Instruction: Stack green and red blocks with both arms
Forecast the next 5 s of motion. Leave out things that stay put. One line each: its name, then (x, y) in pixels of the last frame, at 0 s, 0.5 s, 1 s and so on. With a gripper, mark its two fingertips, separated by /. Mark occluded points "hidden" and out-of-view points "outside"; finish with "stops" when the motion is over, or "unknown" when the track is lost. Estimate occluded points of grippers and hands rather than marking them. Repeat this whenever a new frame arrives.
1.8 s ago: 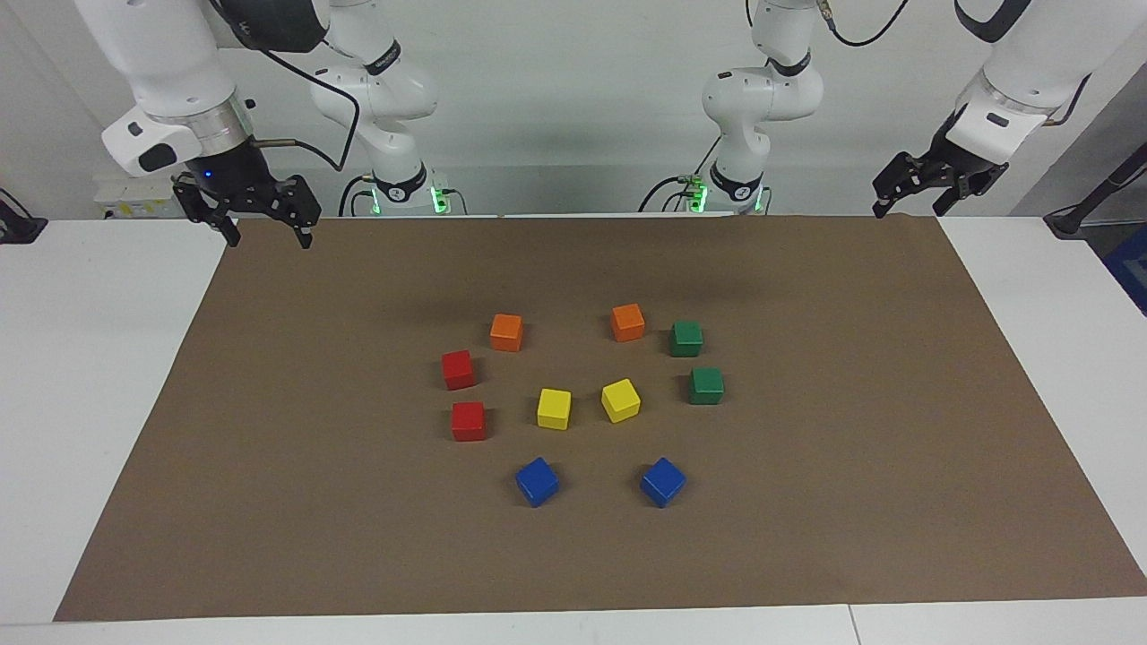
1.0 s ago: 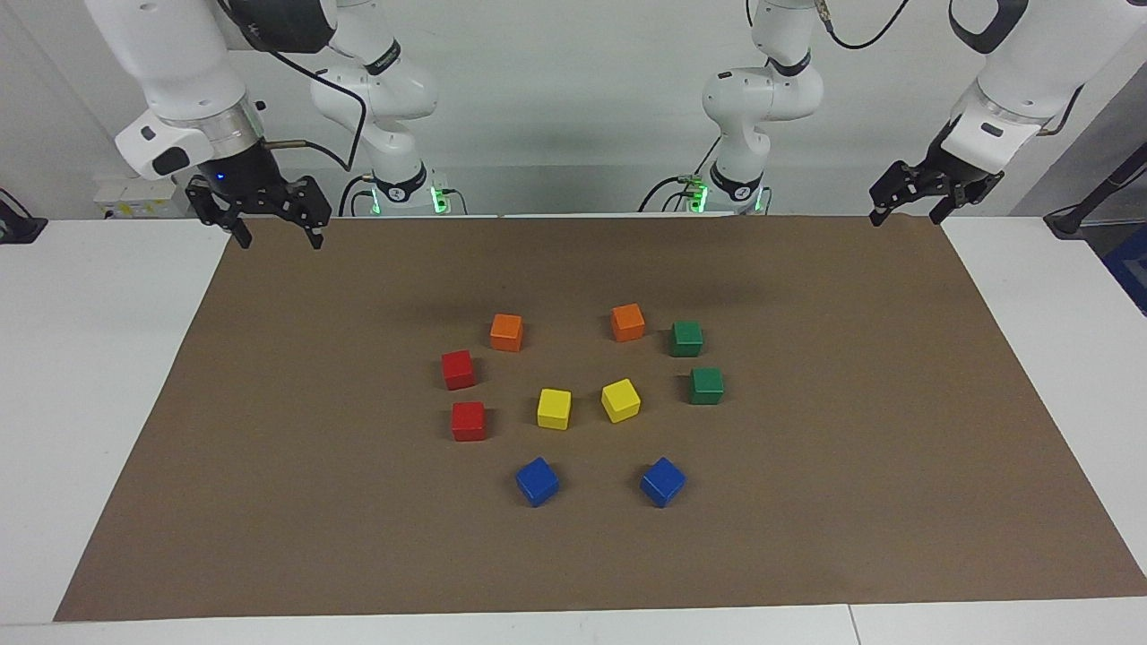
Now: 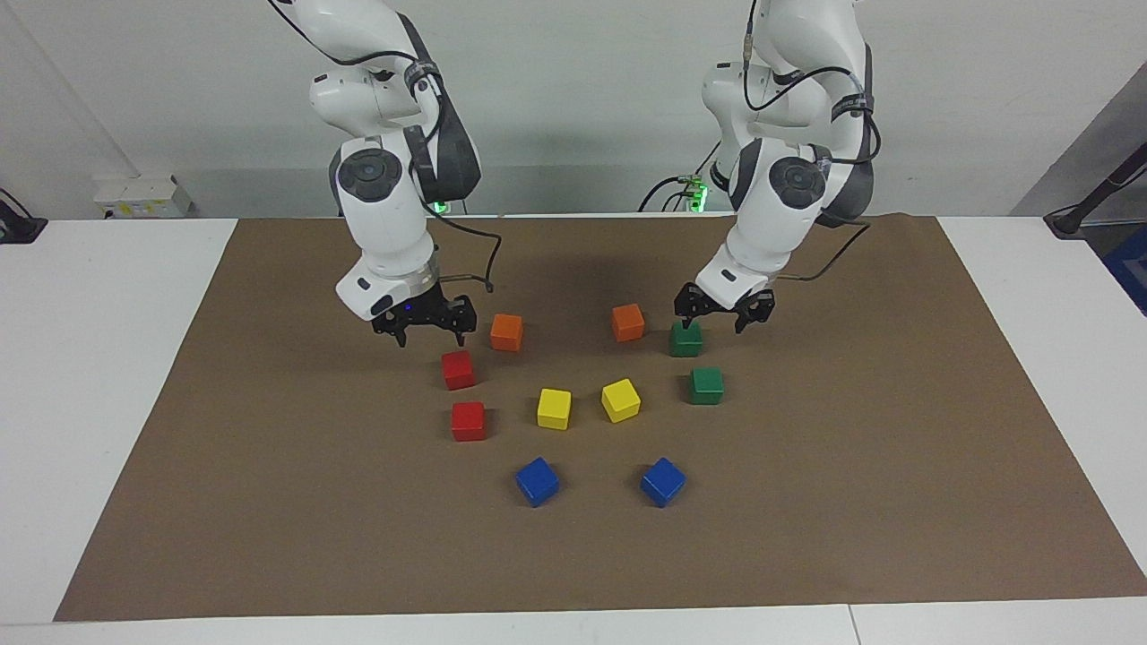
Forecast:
red block: (459, 369) (459, 369) (459, 369) (456, 370) (429, 379) (329, 404) (318, 417) stops
green block: (686, 339) (686, 339) (686, 339) (686, 339) (683, 339) (700, 344) (801, 311) (881, 307) (878, 320) (873, 332) (873, 333)
robot's left gripper: (688, 326)/(736, 329) (675, 335)/(721, 339) (669, 338)/(714, 341) (656, 342)/(700, 344) (665, 347)/(692, 349) (681, 351)/(707, 351) (783, 316)/(810, 315) (864, 310)/(891, 311) (861, 327)/(886, 327) (858, 341)/(883, 339) (859, 342)/(884, 341)
robot's right gripper: (405, 342)/(459, 342) (422, 363)/(473, 361) (429, 369)/(478, 367) (436, 370)/(474, 368) (416, 375)/(445, 374) (317, 400)/(348, 400) (307, 412)/(337, 411) (302, 411)/(345, 410) (284, 395)/(338, 393) (379, 375)/(440, 371) (432, 412)/(487, 412)

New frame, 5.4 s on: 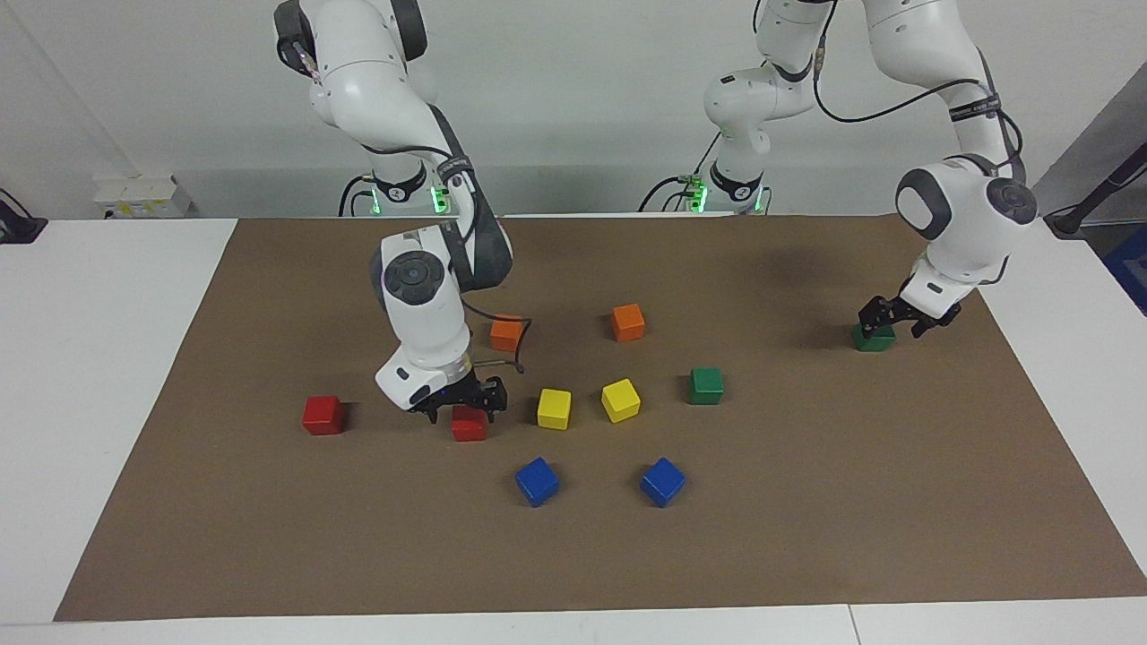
red block: (468, 421) (450, 411) (384, 406) (311, 413) (307, 417) (305, 412) (308, 407) stops
green block: (706, 385) (706, 385) (706, 385) (706, 385) (706, 385) (709, 385) (728, 378) (855, 314) (902, 300) (898, 310) (889, 315)
robot's left gripper: (869, 335)/(915, 334) (833, 336)/(887, 337) (734, 367)/(786, 372) (694, 388)/(744, 392) (677, 388)/(725, 394) (685, 394)/(715, 396) (700, 390)/(728, 392) (835, 316)/(865, 318) (885, 310)/(913, 312) (871, 318)/(898, 321) (870, 323)/(897, 325)
robot's right gripper: (436, 420)/(489, 419) (446, 422)/(484, 421) (352, 397)/(386, 396) (295, 412)/(328, 410) (297, 416)/(329, 415) (296, 409)/(327, 408) (300, 404)/(331, 403) (300, 403)/(332, 402) (288, 399)/(342, 397) (272, 303)/(337, 298) (267, 236)/(333, 231)

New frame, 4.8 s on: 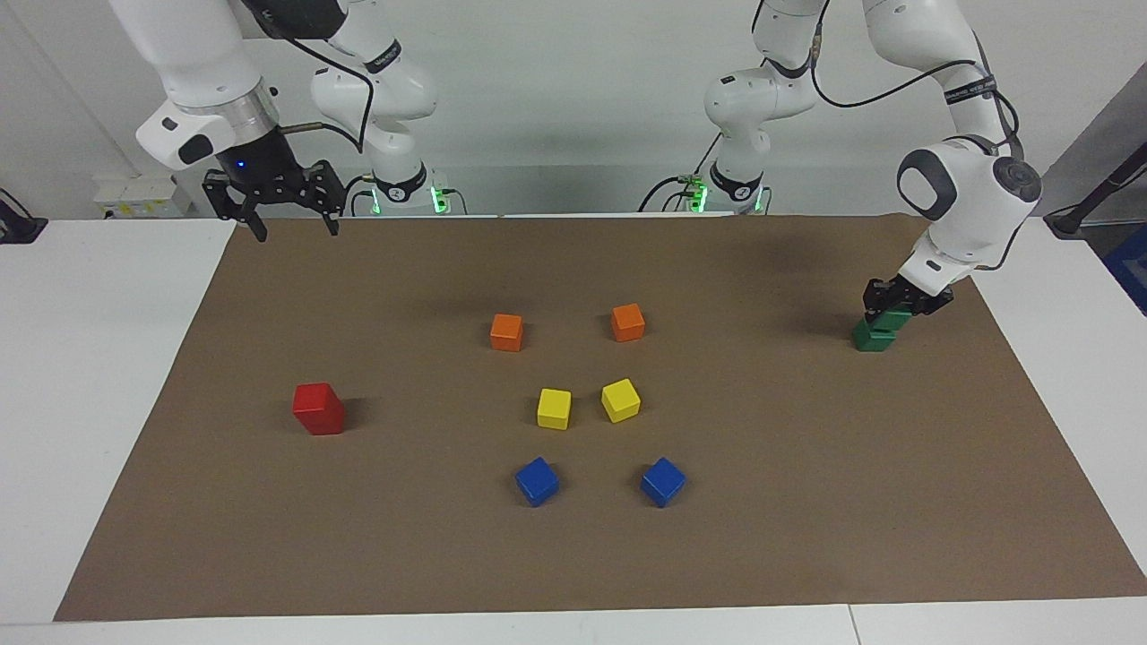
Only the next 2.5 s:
robot's left gripper: (871, 320)/(898, 322) (869, 325)/(895, 327) (862, 322)/(906, 325) (898, 300)/(948, 304) (920, 261)/(972, 254) (901, 223)/(955, 217)

